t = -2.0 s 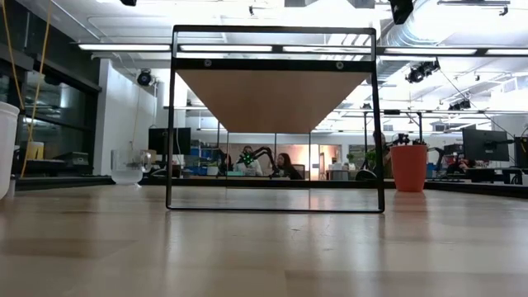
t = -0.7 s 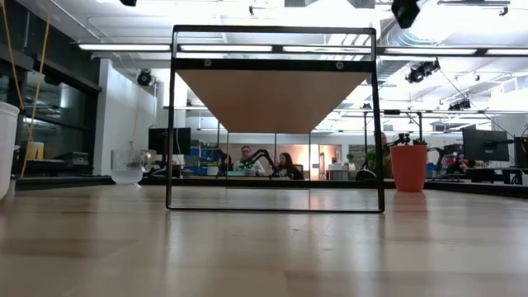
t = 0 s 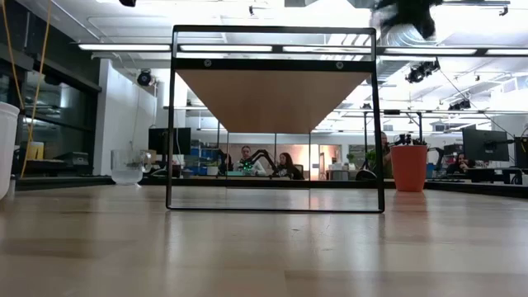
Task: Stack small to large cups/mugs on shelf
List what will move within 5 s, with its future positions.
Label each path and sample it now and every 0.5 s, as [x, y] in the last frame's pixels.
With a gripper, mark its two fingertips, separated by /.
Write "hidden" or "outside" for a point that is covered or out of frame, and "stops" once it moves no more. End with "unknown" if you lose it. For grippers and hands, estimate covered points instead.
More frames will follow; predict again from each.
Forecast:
orange plastic cup: [408, 168] [408, 168] [408, 168] [408, 168] [408, 168] [413, 151] [414, 98] [412, 21] hidden hidden [320, 39]
robot's right gripper: [366, 17]/[370, 28] [399, 104]/[411, 107] [420, 126]/[433, 126] [418, 144]/[432, 143] [417, 155]/[430, 154] [427, 146]/[427, 145] [432, 94]/[432, 94] [423, 33]/[423, 33] outside outside [339, 20]/[339, 20]

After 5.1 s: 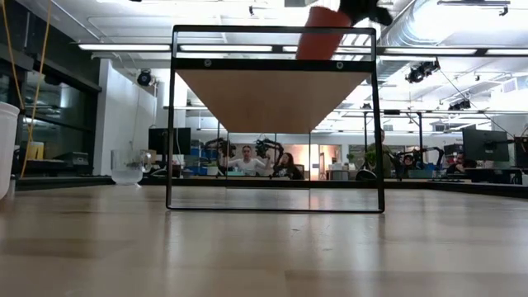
orange plastic cup: [320, 39] [307, 73] [301, 78] hidden hidden hidden hidden hidden hidden hidden hidden
robot's right gripper: [336, 36]/[336, 36] [322, 67]/[322, 67] [316, 74]/[316, 74] [310, 72]/[317, 74] [309, 72]/[317, 75] [309, 71]/[318, 74] [317, 56]/[325, 59] [388, 60]/[389, 60] [350, 69]/[350, 69] [324, 92]/[324, 92] [321, 92]/[321, 92]

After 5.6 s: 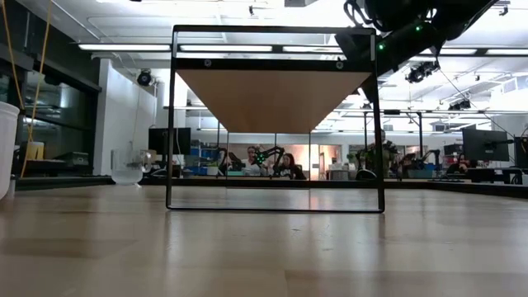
robot's left gripper: outside outside outside outside outside outside outside [146, 23]/outside [80, 54]/[85, 30] outside outside
robot's right gripper: [317, 94]/[317, 94] [347, 69]/[347, 69] outside outside outside outside outside outside outside outside outside

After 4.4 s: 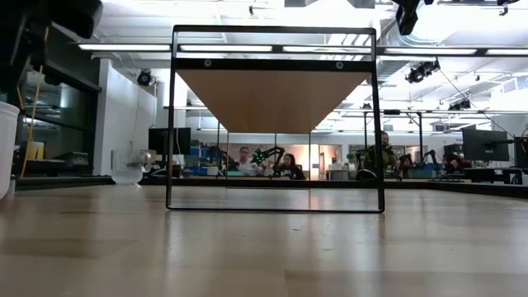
large white cup: [5, 149] [5, 149] [9, 150] [13, 150] [18, 150] hidden hidden hidden hidden hidden hidden
robot's left gripper: [4, 90]/outside outside outside outside outside [35, 46]/[35, 46] outside outside outside outside [219, 45]/[219, 45]

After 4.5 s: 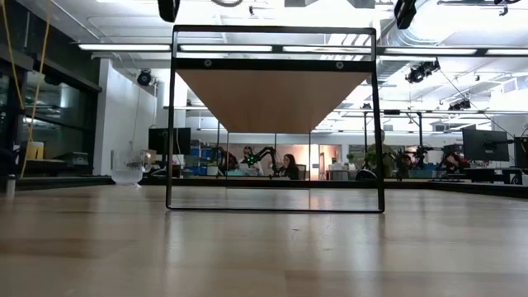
robot's left gripper: outside [219, 45]/[219, 45] [230, 71]/[230, 71] [230, 77]/[230, 77] [231, 82]/[234, 81] [231, 80]/[241, 75] [229, 30]/[240, 19] outside outside outside outside

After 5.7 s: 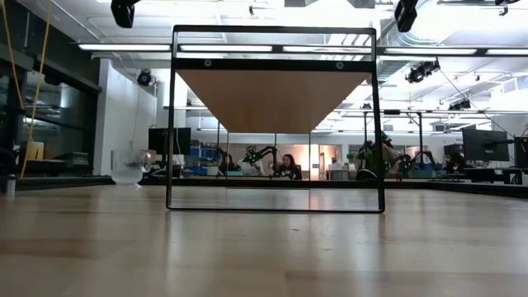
clear glass mug: [129, 167] [129, 167] [129, 167] [129, 167] [129, 167] [128, 166] [125, 153] [151, 72] [172, 7] hidden hidden
robot's left gripper: outside [159, 46]/[170, 34] [125, 113]/[137, 115] [133, 140]/[143, 142] [130, 154]/[140, 158] [129, 159]/[136, 163] [133, 151]/[133, 151] [162, 70]/[162, 70] outside outside outside

